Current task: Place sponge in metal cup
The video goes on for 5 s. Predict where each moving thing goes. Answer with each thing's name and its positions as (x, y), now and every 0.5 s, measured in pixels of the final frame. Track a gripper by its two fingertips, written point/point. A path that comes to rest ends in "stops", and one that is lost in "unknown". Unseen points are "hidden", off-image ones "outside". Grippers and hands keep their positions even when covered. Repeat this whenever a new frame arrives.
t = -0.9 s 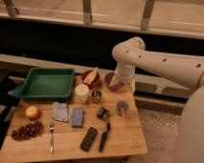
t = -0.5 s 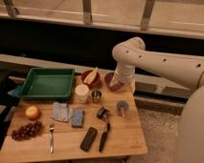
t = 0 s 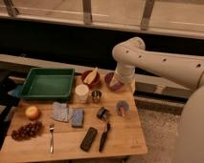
robot's right gripper: (114, 85)/(135, 93) (114, 85)/(135, 93) (114, 85)/(135, 93) (111, 84)/(132, 91) (91, 89)/(112, 92) (88, 92)/(109, 94) (81, 93)/(101, 95) (75, 99)/(95, 102) (67, 106)/(87, 108) (68, 106)/(88, 108) (71, 109)/(90, 112)

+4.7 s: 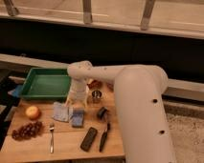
blue sponge: (78, 118) (78, 118) (78, 117) (77, 117) (81, 109) (89, 101) (97, 94) (97, 92) (95, 91) stops
robot's right gripper: (68, 108)/(87, 110) (71, 110)/(90, 113) (70, 113)/(88, 115) (75, 113)/(82, 114) (82, 106)/(83, 107) (99, 94)/(100, 95) (106, 86)/(107, 87) (99, 89)/(100, 89) (98, 88)/(99, 88) (92, 87)/(104, 91) (90, 87)/(105, 91)

